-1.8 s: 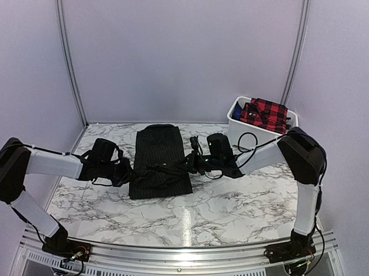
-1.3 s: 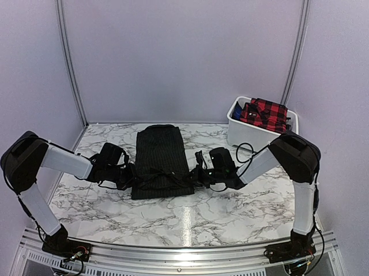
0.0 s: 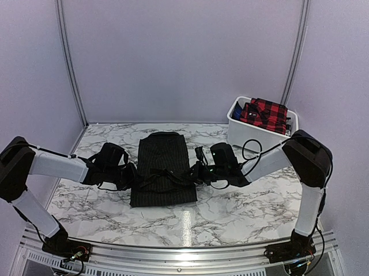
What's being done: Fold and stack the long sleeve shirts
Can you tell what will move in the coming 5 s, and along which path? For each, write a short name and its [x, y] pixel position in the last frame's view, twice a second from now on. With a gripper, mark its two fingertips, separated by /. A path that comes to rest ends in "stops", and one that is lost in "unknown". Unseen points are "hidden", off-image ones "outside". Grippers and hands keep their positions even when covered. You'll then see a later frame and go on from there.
robot's left gripper: [142, 180]/[143, 179] [130, 174]/[143, 164] [130, 176]/[144, 169] [137, 193]/[147, 190] [136, 193]/[146, 191] [137, 192]/[145, 190] [143, 174]/[147, 173] [143, 165]/[146, 164] [140, 165]/[143, 164] [135, 161]/[139, 160] [130, 161]/[135, 160]
robot's right gripper: [183, 175]/[183, 175] [180, 164]/[190, 168] [177, 168]/[192, 166] [170, 195]/[188, 185] [169, 183]/[189, 175] [171, 161]/[190, 156] [172, 156]/[191, 151] [169, 166]/[179, 163] [181, 166]/[190, 166] [165, 157]/[175, 155] [158, 164]/[169, 161]

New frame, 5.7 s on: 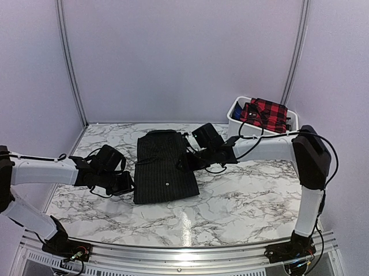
black pinstriped shirt: [164, 169] [164, 169] [164, 169] [164, 169] [164, 169] [164, 169] [164, 169] [164, 172] [164, 174] [164, 177] [167, 184]
robot's left gripper: [131, 189]/[136, 188] [137, 191]/[140, 190] [134, 201]/[137, 200] [128, 204]/[132, 202] [131, 208]/[136, 207] [133, 207]/[138, 206] [136, 204]/[140, 204] [139, 204]/[139, 204] [137, 205]/[137, 205] [131, 183]/[131, 183] [145, 165]/[145, 165]
robot's right gripper: [176, 167]/[187, 165] [181, 186]/[191, 184] [189, 198]/[197, 196] [197, 202]/[205, 200] [196, 202]/[203, 200] [194, 200]/[200, 197] [194, 200]/[200, 197] [197, 198]/[197, 198] [199, 207]/[199, 207] [191, 180]/[191, 180] [183, 158]/[183, 158]

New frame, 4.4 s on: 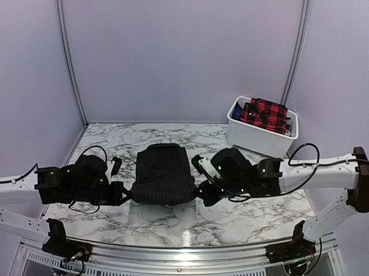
black pinstriped shirt: [163, 177] [166, 183] [169, 189] [171, 183] [173, 177] [174, 172] [175, 165] [175, 165] [176, 166] stops
robot's left gripper: [131, 195]/[131, 195] [143, 164]/[143, 164] [147, 191]/[147, 191] [144, 187]/[144, 187] [146, 165]/[146, 165] [146, 156]/[146, 156] [140, 146]/[152, 141] [145, 158]/[152, 156] [155, 171]/[159, 170] [157, 179]/[161, 177] [151, 173]/[157, 171]
robot's right gripper: [195, 192]/[195, 192] [182, 154]/[182, 154] [191, 187]/[191, 187] [196, 174]/[196, 174] [195, 158]/[195, 158] [195, 149]/[195, 149] [193, 143]/[200, 142] [184, 155]/[188, 154] [198, 180]/[200, 180] [190, 168]/[196, 167] [183, 177]/[195, 173]

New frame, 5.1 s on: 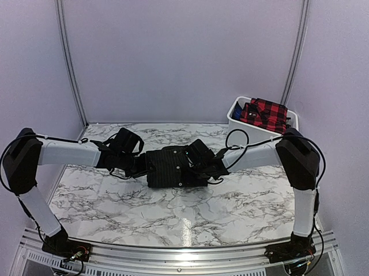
black pinstriped shirt: [177, 168] [179, 174] [178, 193] [178, 195] [177, 195] [177, 194] [170, 191] [162, 189] [158, 188] [155, 187] [153, 187]
robot's left gripper: [149, 172]/[155, 170] [142, 178]/[152, 175] [136, 195]/[145, 191] [142, 205]/[152, 201] [147, 205]/[154, 202] [151, 203]/[153, 203] [142, 193]/[142, 193] [135, 189]/[135, 189] [131, 185]/[131, 185] [129, 182]/[129, 182] [127, 182]/[127, 182]
robot's right gripper: [183, 177]/[195, 173] [184, 183]/[198, 179] [186, 202]/[202, 197] [202, 196]/[221, 193] [207, 203]/[226, 200] [206, 203]/[224, 200] [201, 204]/[219, 201] [192, 192]/[200, 192] [189, 192]/[191, 192] [184, 196]/[185, 196] [179, 185]/[183, 184]

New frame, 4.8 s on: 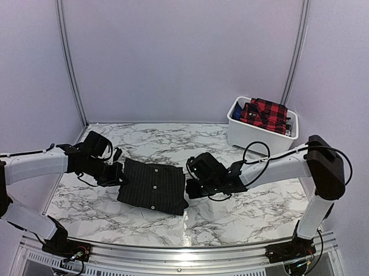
black pinstriped shirt: [153, 187] [152, 186] [142, 173] [169, 168] [184, 169] [186, 169] [186, 170] [184, 174] [179, 187] [177, 193] [177, 193]
robot's left gripper: [127, 182]/[127, 182] [126, 181]/[126, 181] [125, 167]/[125, 167] [166, 145]/[171, 144] [197, 160]/[213, 160] [144, 164]/[158, 162] [156, 169]/[163, 168] [162, 179]/[162, 179] [145, 205]/[157, 204] [132, 183]/[144, 180] [137, 180]/[145, 178]
robot's right gripper: [186, 191]/[189, 190] [179, 191]/[183, 191] [170, 193]/[173, 192] [172, 191]/[184, 189] [214, 180]/[230, 180] [203, 184]/[214, 185] [203, 190]/[210, 190] [206, 193]/[206, 193] [206, 210]/[213, 207] [196, 181]/[205, 179] [194, 178]/[203, 177]

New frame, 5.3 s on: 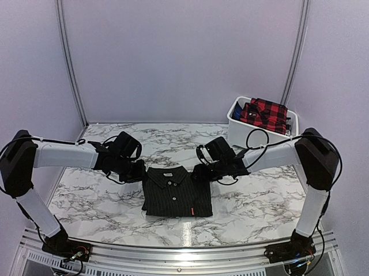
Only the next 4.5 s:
black pinstriped shirt: [177, 193] [178, 190] [181, 186] [184, 189] stops
robot's left gripper: [143, 178]/[147, 177] [150, 173]/[150, 173] [161, 162]/[161, 162] [149, 165]/[160, 163] [144, 185]/[148, 183] [153, 188]/[155, 188] [153, 199]/[153, 199] [153, 201]/[153, 201] [153, 199]/[153, 199] [148, 196]/[153, 195]
robot's right gripper: [191, 177]/[200, 176] [196, 173]/[196, 173] [213, 171]/[213, 171] [215, 178]/[217, 178] [192, 160]/[200, 160] [160, 178]/[168, 176] [158, 188]/[168, 185] [175, 183]/[184, 181] [188, 208]/[199, 205] [199, 206]/[208, 203]

